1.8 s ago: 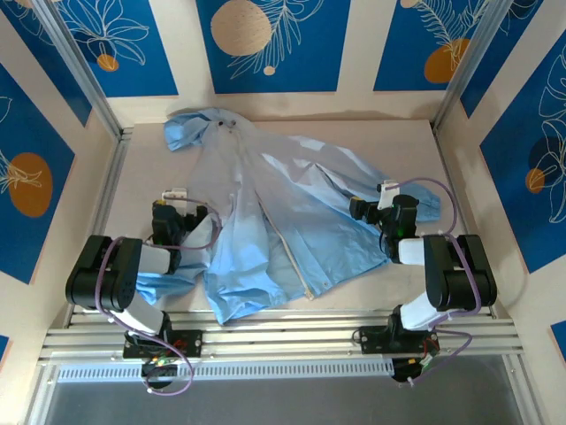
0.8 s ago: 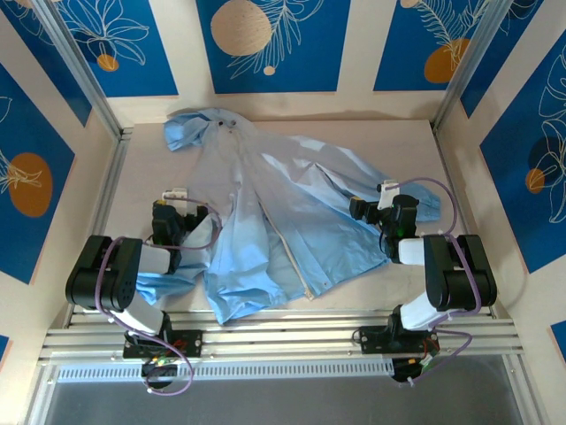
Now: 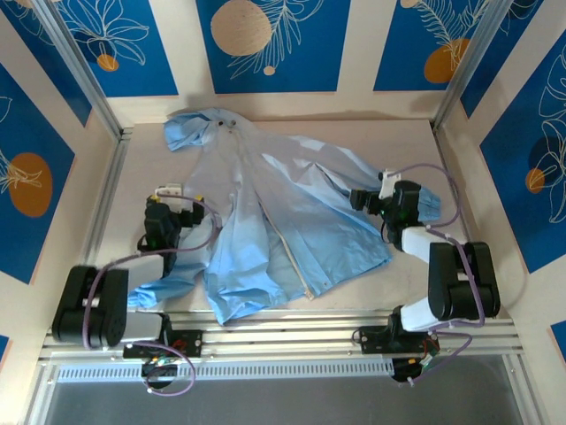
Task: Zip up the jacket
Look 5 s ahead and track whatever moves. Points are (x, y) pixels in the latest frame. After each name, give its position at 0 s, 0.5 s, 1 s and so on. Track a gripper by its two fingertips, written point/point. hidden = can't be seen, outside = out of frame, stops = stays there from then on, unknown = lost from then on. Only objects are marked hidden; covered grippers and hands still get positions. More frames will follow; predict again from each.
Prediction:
blue and white zip jacket: (275, 215) (275, 215) (274, 214) (270, 209) (262, 200) (262, 201) stops
robot's left gripper: (164, 196)/(195, 197) (180, 194)/(200, 194) (230, 253)/(244, 255) (233, 220)/(245, 217) (206, 203)/(218, 198) (199, 217)/(215, 214) (219, 260)/(237, 258) (232, 261)/(239, 260) (228, 255)/(229, 255) (229, 262)/(248, 260) (244, 249)/(245, 249)
robot's right gripper: (356, 191)/(384, 190) (324, 187)/(349, 183) (303, 227)/(322, 227) (291, 242)/(307, 245) (275, 230)/(293, 233) (261, 243)/(279, 244) (263, 255)/(273, 256) (262, 257)/(272, 258) (269, 258)/(279, 259) stops

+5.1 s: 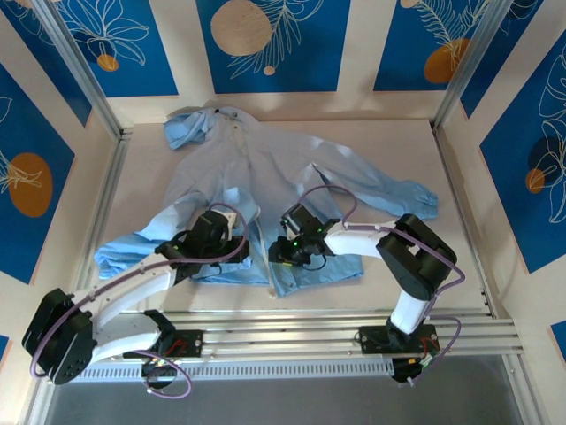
robot's left gripper: (247, 247)/(248, 247) (260, 247)/(260, 247) (263, 245)/(264, 245) (246, 251)/(257, 251) (227, 257)/(240, 257) (252, 261)/(270, 264) (266, 263)/(266, 264) (252, 261)/(252, 261) (256, 253)/(256, 253) (246, 257)/(254, 254) (234, 262)/(245, 263)
robot's right gripper: (272, 259)/(281, 261) (273, 237)/(285, 240) (256, 225)/(268, 232) (255, 214)/(263, 219) (268, 223)/(278, 227) (290, 242)/(301, 245) (292, 255)/(300, 256) (282, 251)/(292, 252) (260, 247)/(269, 250) (254, 245)/(254, 245) (254, 243)/(255, 243)

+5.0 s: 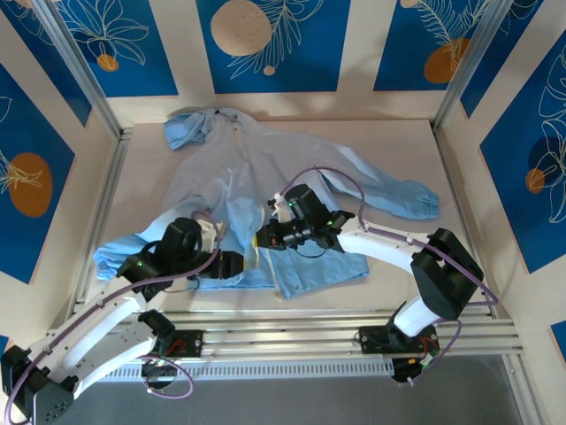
robot's left gripper: (234, 263)/(245, 263) (247, 264)/(257, 264) (250, 268)/(257, 267) (250, 273)/(250, 273) (247, 276)/(247, 276) (253, 273)/(253, 273) (256, 260)/(257, 260) (271, 252)/(271, 252) (277, 252)/(277, 252) (277, 247)/(277, 247) (266, 229)/(267, 229)
robot's right gripper: (254, 243)/(255, 243) (255, 246)/(255, 246) (255, 247)/(255, 247) (271, 247)/(284, 248) (288, 278)/(304, 276) (281, 279)/(286, 278) (290, 243)/(291, 243) (282, 262)/(288, 262) (275, 266)/(288, 261) (274, 263)/(275, 263) (285, 233)/(286, 233)

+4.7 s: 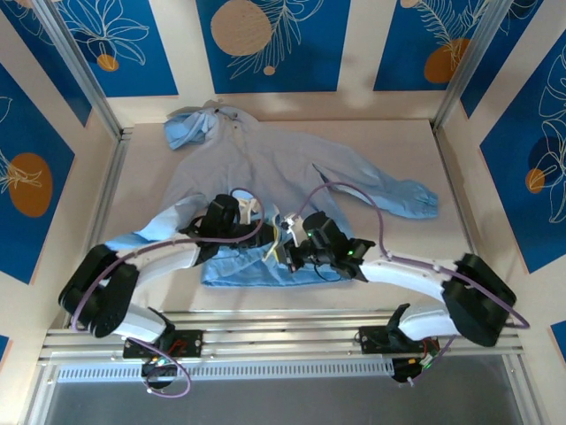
robot's left gripper: (277, 235)/(277, 235) (265, 229)/(265, 229) (270, 230)/(270, 230) (262, 242)/(262, 242) (267, 235)/(267, 235) (275, 244)/(276, 244) (276, 261)/(276, 261) (278, 265)/(278, 265) (279, 266)/(279, 266) (282, 266)/(282, 266) (275, 260)/(275, 260)
robot's right gripper: (275, 252)/(276, 251) (287, 234)/(287, 234) (281, 240)/(281, 239) (284, 228)/(285, 227) (286, 232)/(286, 232) (294, 232)/(294, 231) (297, 252)/(303, 249) (299, 242)/(310, 240) (294, 262)/(303, 262) (289, 259)/(300, 259) (292, 254)/(293, 254)

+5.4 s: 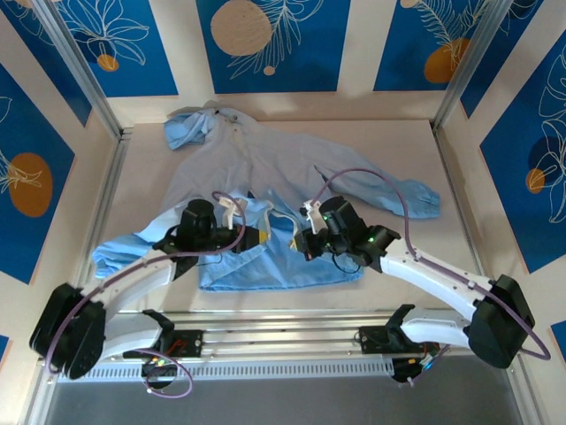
robot's left gripper: (264, 235)/(264, 235) (264, 229)/(264, 229) (276, 241)/(276, 241) (272, 237)/(272, 237) (272, 235)/(272, 235) (272, 237)/(272, 238) (271, 238)/(271, 239) (270, 231)/(270, 231) (272, 226)/(272, 226) (274, 226)/(275, 226) (272, 231)/(272, 231)
robot's right gripper: (295, 240)/(296, 240) (289, 242)/(289, 241) (285, 229)/(285, 228) (288, 233)/(288, 233) (285, 237)/(285, 236) (284, 232)/(284, 232) (284, 229)/(285, 228) (286, 231)/(286, 230) (286, 230)/(286, 229) (287, 227)/(287, 226) (289, 222)/(289, 221)

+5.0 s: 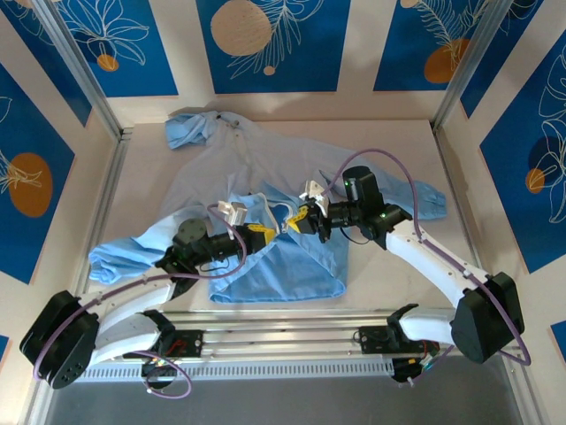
robot's left gripper: (272, 231)/(272, 231) (270, 228)/(270, 228) (272, 226)/(272, 226) (275, 226)/(275, 227) (275, 227)/(275, 227) (275, 227)/(276, 227) (276, 227)/(276, 227) (275, 232)/(275, 232) (275, 232)/(275, 232) (275, 235)/(275, 236) (275, 243)/(275, 243)

